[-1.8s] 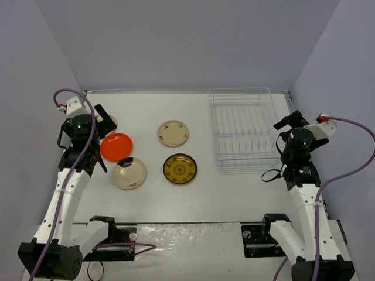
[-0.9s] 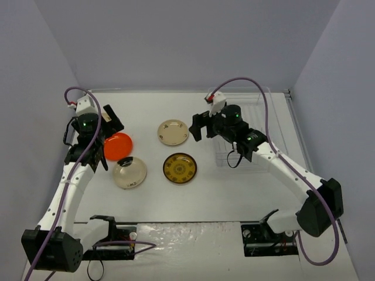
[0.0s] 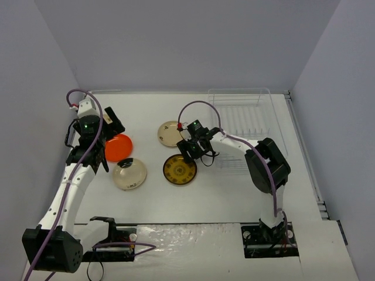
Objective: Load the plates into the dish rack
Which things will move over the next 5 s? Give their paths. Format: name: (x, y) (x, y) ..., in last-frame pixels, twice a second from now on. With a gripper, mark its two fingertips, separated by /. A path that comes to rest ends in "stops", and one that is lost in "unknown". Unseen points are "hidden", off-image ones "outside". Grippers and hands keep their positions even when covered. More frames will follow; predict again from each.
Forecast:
yellow patterned plate with dark rim: (180, 169) (180, 169) (180, 169) (180, 168) (179, 160) (184, 136) hidden hidden hidden (268, 135) (268, 135)
robot's right gripper: (186, 161)/(196, 155) (188, 162)/(193, 159) (190, 161)/(193, 159) (190, 161)/(192, 160) (189, 149)/(190, 148) (200, 119)/(202, 119) (250, 94)/(252, 93) (271, 98)/(272, 97) (273, 114)/(274, 113) (268, 122)/(270, 120) (245, 125)/(258, 112)

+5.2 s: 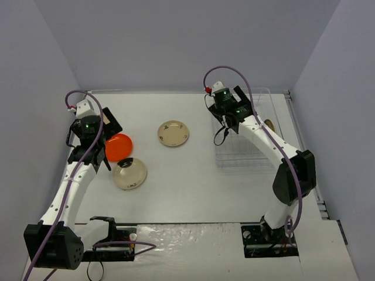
cream plate with small floral motifs: (173, 133) (173, 133) (173, 133) (173, 133) (171, 134) (170, 134) (168, 129) (175, 113) hidden (264, 107) (263, 120)
robot's right gripper: (230, 116)/(248, 104) (178, 111)/(196, 106) (171, 124)/(188, 120) (174, 130)/(191, 127) (176, 131)/(185, 130) (180, 131)/(183, 130) (179, 128)/(181, 128) (186, 105)/(187, 105) (237, 84)/(239, 84) (264, 96)/(265, 95) (263, 106)/(264, 105)

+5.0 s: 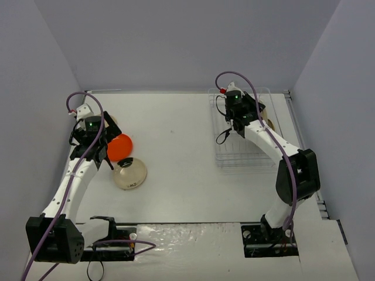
cream plate with small floral motifs: (263, 121) (260, 132) (261, 136) stops
cream plate with black patch: (129, 173) (129, 173) (129, 173) (129, 173) (129, 173) (130, 173) (131, 172) (136, 163) (156, 152) (175, 154) (179, 144)
robot's left gripper: (93, 140)/(112, 128) (93, 140)/(113, 128) (94, 140)/(114, 129) (95, 140)/(114, 128) (103, 161)/(118, 145) (106, 189)/(120, 172) (115, 184)/(121, 177) (121, 172)/(122, 171) (138, 154)/(139, 154) (158, 150)/(159, 150) (155, 143)/(166, 145)
robot's right gripper: (263, 106)/(264, 105) (259, 116)/(260, 115) (248, 123)/(259, 113) (212, 104)/(234, 94) (205, 106)/(226, 102) (207, 108)/(226, 104) (208, 108)/(227, 104) (210, 106)/(230, 103) (194, 118)/(207, 108) (179, 144)/(184, 128) (183, 136)/(183, 135)

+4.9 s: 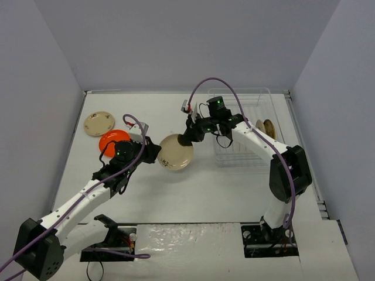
cream plate with black patch: (175, 152) (193, 112) hidden (253, 108) hidden (253, 137) stops
robot's left gripper: (160, 146)/(161, 146) (141, 133)/(162, 132) (115, 134)/(135, 123) (109, 139)/(127, 127) (109, 141)/(127, 129) (108, 142)/(126, 129) (107, 145)/(125, 132) (96, 162)/(110, 145) (94, 171)/(105, 154) (102, 165)/(112, 150) (107, 155)/(109, 152)
robot's right gripper: (182, 138)/(182, 137) (205, 106)/(206, 105) (254, 98)/(256, 98) (257, 109)/(259, 108) (252, 116)/(254, 116) (248, 123)/(252, 120) (235, 122)/(251, 112) (212, 97)/(235, 90) (205, 109)/(226, 102) stops

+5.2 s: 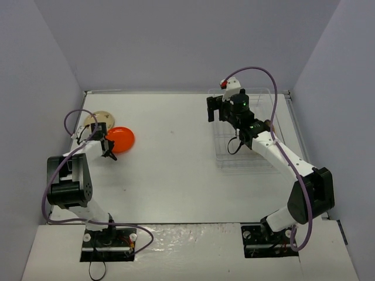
orange plate: (119, 140) (141, 137) (166, 135) (183, 132) (192, 120) hidden hidden (244, 119) hidden hidden (246, 136)
robot's left gripper: (108, 150)/(109, 149) (127, 141)/(128, 140) (157, 129)/(158, 130) (162, 131)/(163, 132) (142, 124)/(163, 124) (128, 129)/(149, 125) (121, 130)/(142, 124) stops
robot's right gripper: (208, 109)/(230, 103) (203, 111)/(224, 104) (183, 134)/(195, 121) (184, 134)/(185, 133) (208, 112)/(210, 111) (237, 115)/(240, 114) (242, 123)/(245, 123) (248, 123)/(251, 122) (249, 125)/(252, 125) (249, 128)/(252, 128) (243, 131)/(255, 129)

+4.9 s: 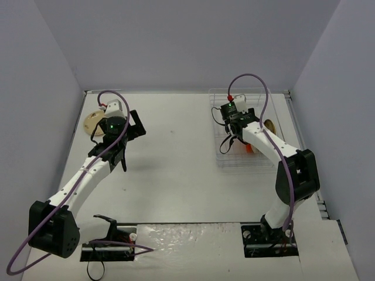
robot's right gripper: (244, 131)/(255, 129) (236, 130)/(252, 127) (238, 130)/(255, 127) (247, 131)/(263, 129) (241, 132)/(256, 130) (249, 131)/(264, 131) (257, 129)/(268, 130) (243, 130)/(257, 129) (235, 133)/(251, 130) (237, 134)/(255, 131) (259, 117)/(276, 119)

